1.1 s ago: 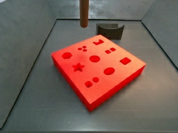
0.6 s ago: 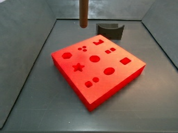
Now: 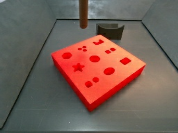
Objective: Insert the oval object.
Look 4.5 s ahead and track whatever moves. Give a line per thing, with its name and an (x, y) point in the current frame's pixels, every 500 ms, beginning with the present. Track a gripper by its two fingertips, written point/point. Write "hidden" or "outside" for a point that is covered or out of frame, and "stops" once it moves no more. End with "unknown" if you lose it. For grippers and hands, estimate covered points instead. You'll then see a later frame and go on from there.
brown oval peg: (83, 13) (92, 11) (103, 9) (110, 9) (110, 13) (111, 18) (112, 22) (116, 26) (117, 32) (116, 39)
gripper: outside outside outside outside outside outside outside (127, 9)/(111, 5) (126, 21)/(111, 16) (124, 33)/(111, 27)

